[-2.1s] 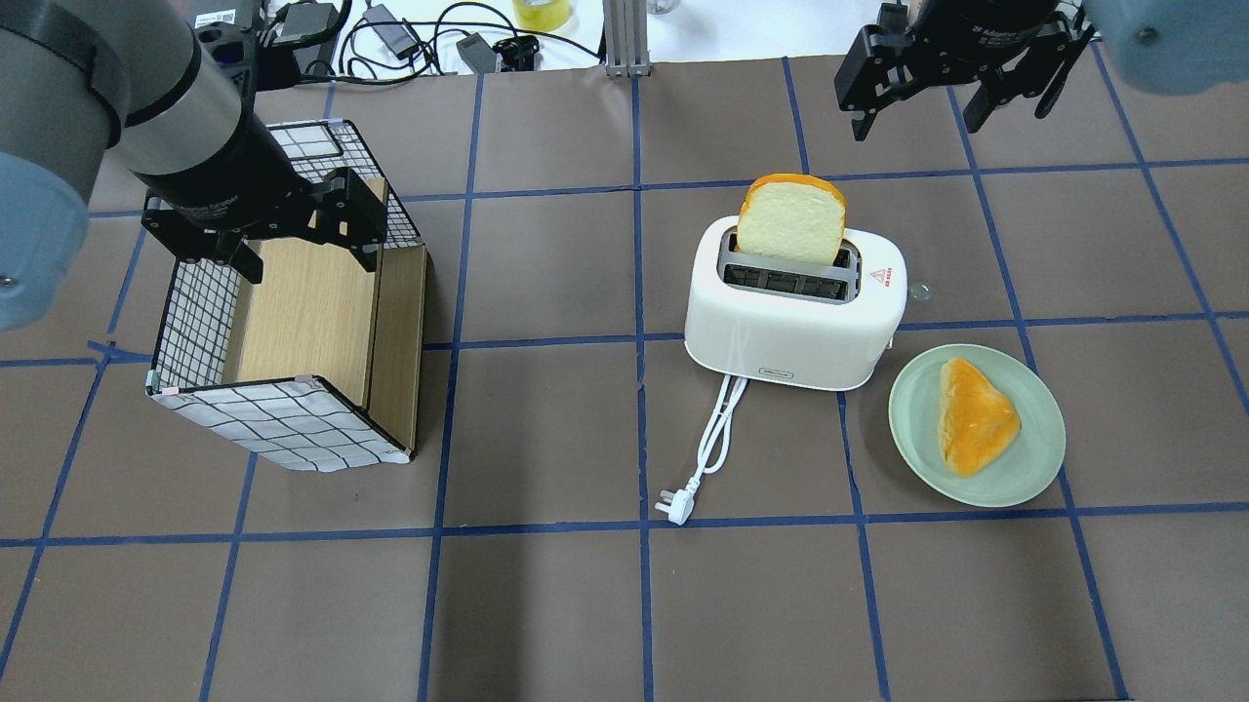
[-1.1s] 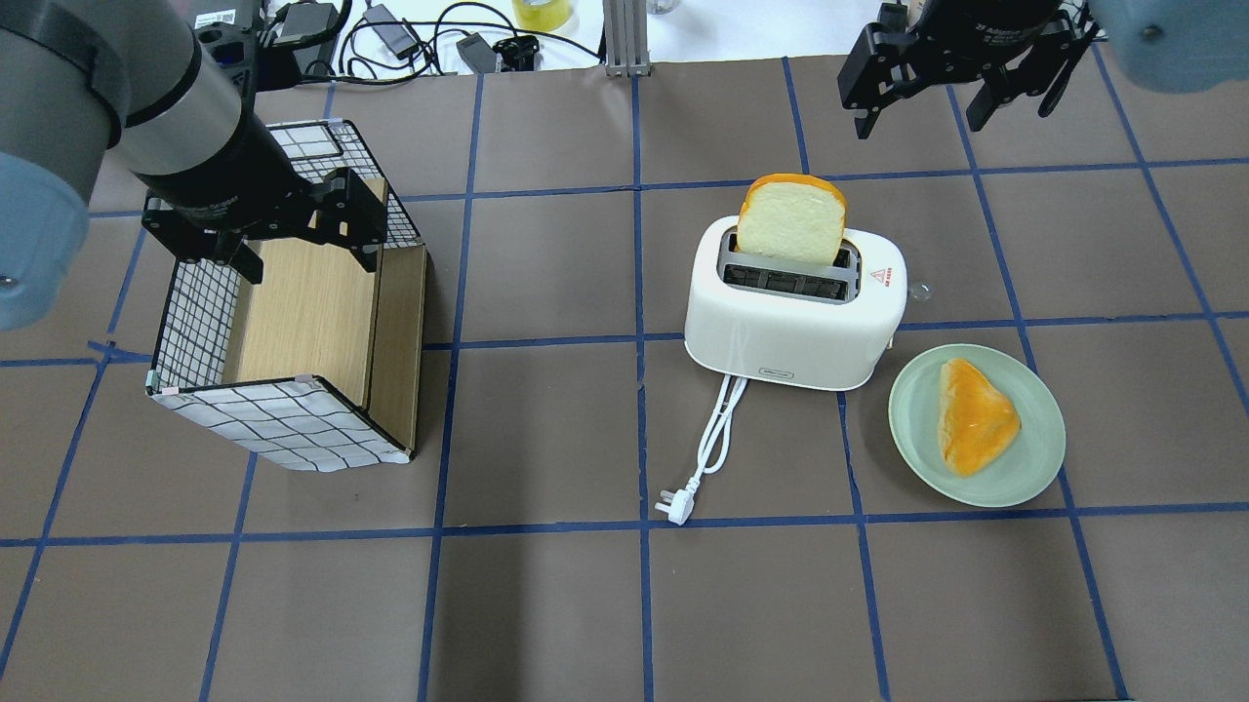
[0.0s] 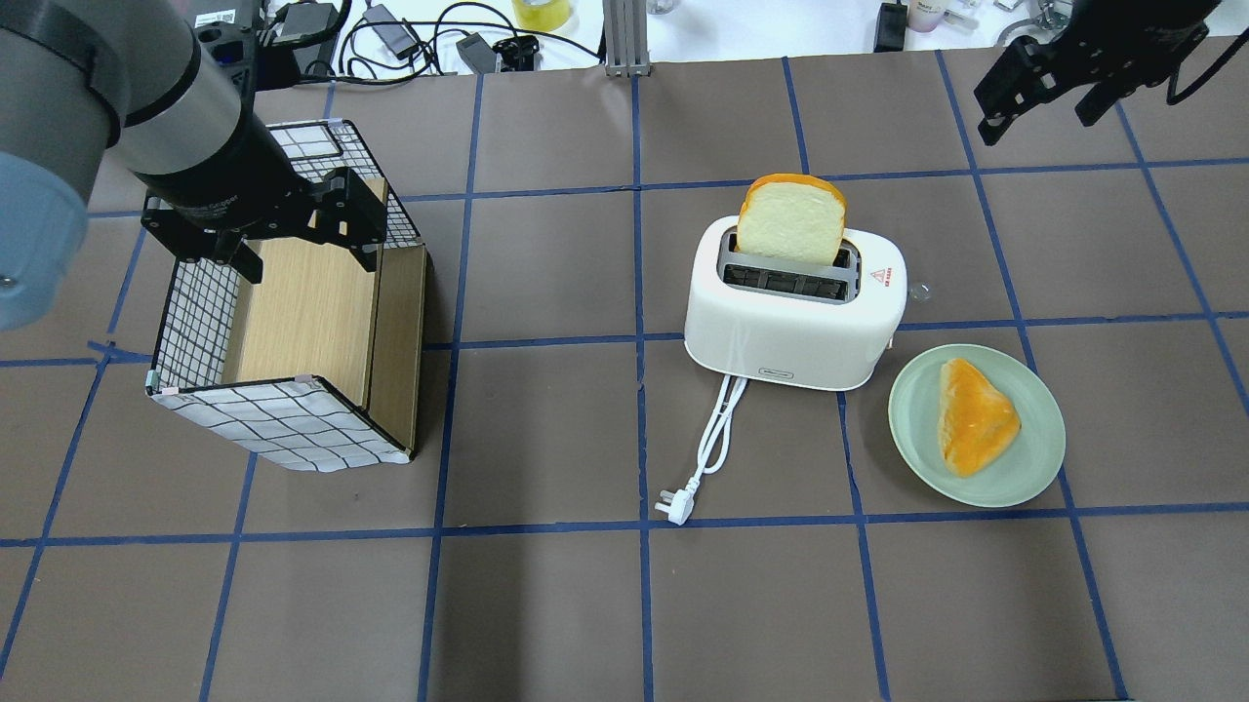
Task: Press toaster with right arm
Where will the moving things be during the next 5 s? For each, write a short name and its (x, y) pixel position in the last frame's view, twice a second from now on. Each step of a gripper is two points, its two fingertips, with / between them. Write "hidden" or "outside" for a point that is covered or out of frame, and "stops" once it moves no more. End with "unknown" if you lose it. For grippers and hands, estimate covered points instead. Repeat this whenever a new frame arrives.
robot's right gripper: (989, 135)/(1079, 117) (987, 179)/(1026, 176) (963, 240)/(977, 242) (964, 270)/(965, 270) (961, 280)/(962, 280) (935, 279)/(935, 279) (935, 270)/(935, 270) (930, 277)/(930, 277) (919, 278)/(920, 278) stops

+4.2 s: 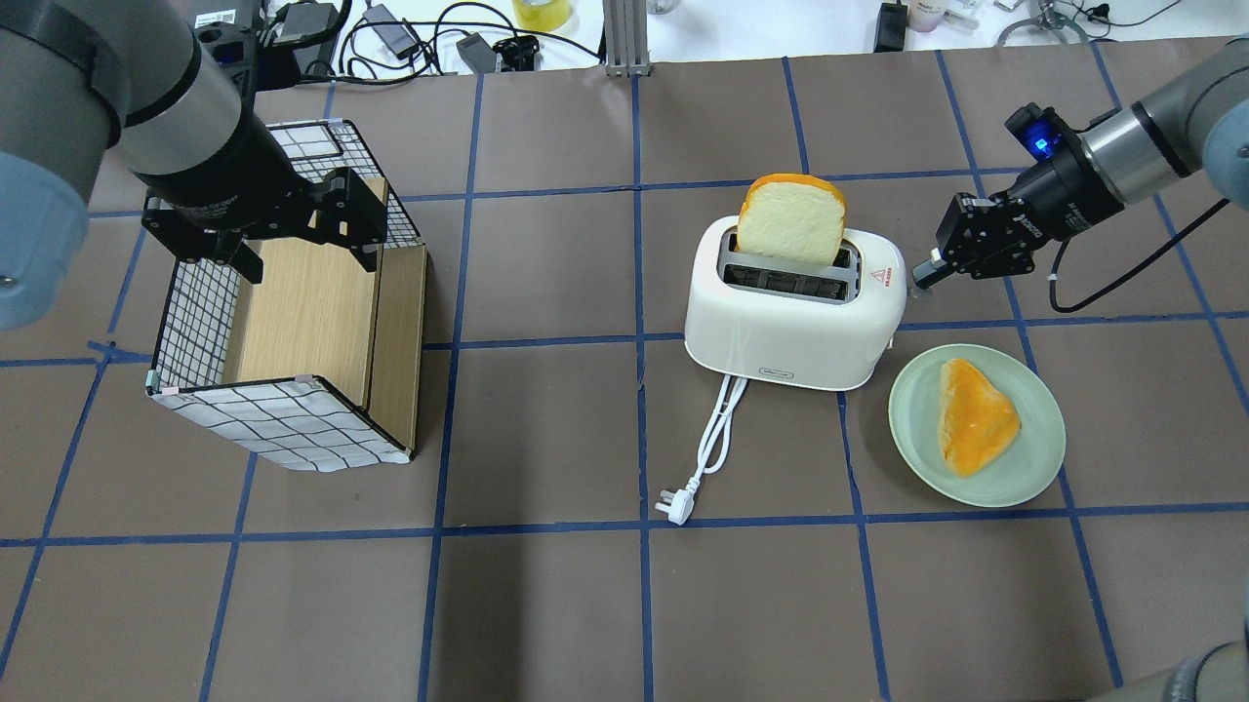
slice of white bread: (790, 222) (789, 230) (788, 238) (787, 245) (786, 254) (786, 259) (786, 256) (783, 236) (781, 226) stops
robot's right gripper: (918, 278)/(918, 278) (918, 280)/(918, 280) (914, 292)/(914, 292) (907, 306)/(908, 307) (902, 316)/(902, 316) (898, 323)/(899, 323) (903, 319)/(903, 319) (955, 264)/(955, 265) (1013, 224)/(1018, 227) (1072, 182)/(1105, 188) (1022, 151)/(1121, 161)

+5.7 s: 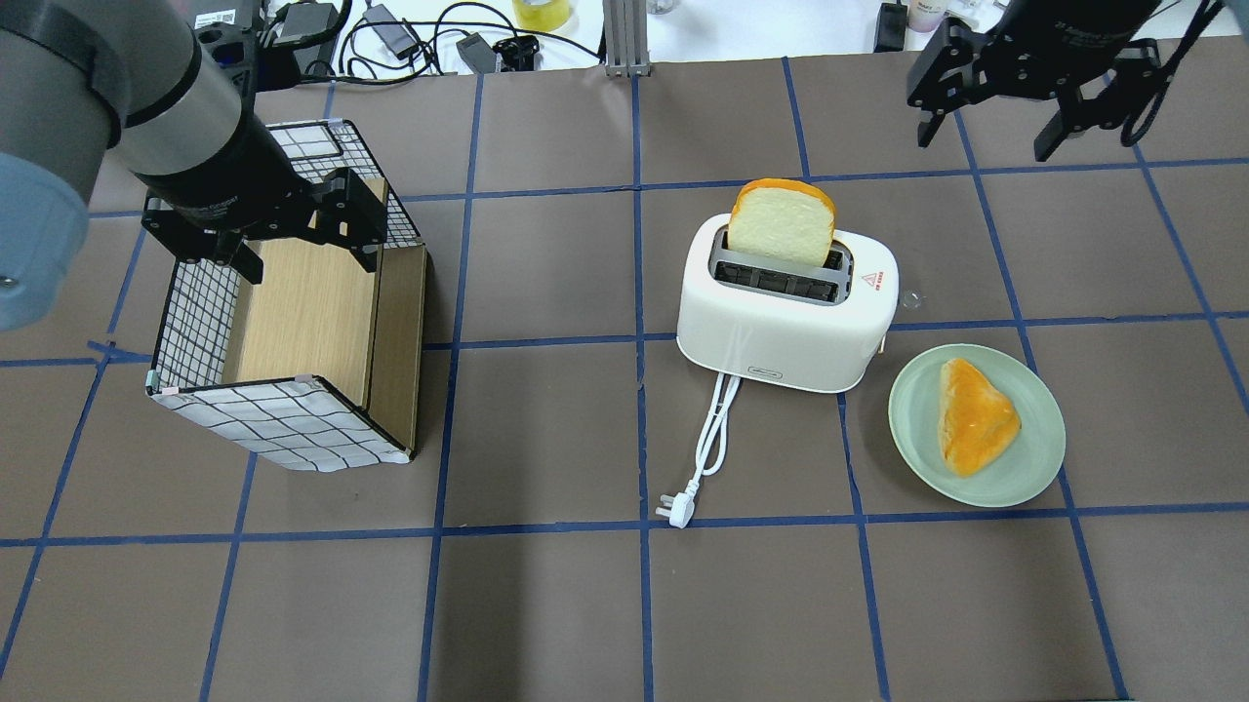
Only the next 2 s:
robot's right gripper: (899, 139)/(1006, 151) (868, 142)/(974, 148) (869, 138)/(974, 139) (876, 136)/(979, 126) (876, 136)/(980, 128)

